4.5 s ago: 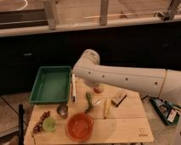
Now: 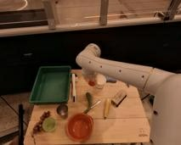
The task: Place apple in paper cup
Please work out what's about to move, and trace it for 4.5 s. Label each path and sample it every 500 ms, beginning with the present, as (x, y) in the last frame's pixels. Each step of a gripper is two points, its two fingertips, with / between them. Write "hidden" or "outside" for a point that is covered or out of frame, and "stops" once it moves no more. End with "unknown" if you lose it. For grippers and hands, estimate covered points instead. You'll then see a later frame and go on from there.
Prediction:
red apple: (92, 83) (93, 83) (94, 83) (95, 81) (96, 79) (100, 77) (102, 76) (102, 76) (102, 77) (102, 78)
white paper cup: (100, 81) (102, 80) stops
robot's right gripper: (91, 84)/(89, 84) (92, 84)/(91, 84) (93, 84)/(92, 84) (93, 82)/(92, 82) (94, 80)/(92, 80) (98, 78)/(96, 78) (106, 79)/(95, 76) (111, 79)/(93, 74) stops

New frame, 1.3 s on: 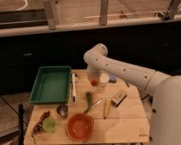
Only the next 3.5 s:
red apple: (94, 82) (95, 80) (98, 77) (101, 76) (102, 76) (102, 77) (102, 78) (102, 78)
robot's right gripper: (93, 84)/(92, 83) (92, 81)/(91, 81) (96, 79)/(95, 79) (103, 78)/(96, 77) (110, 79)/(93, 74) stops

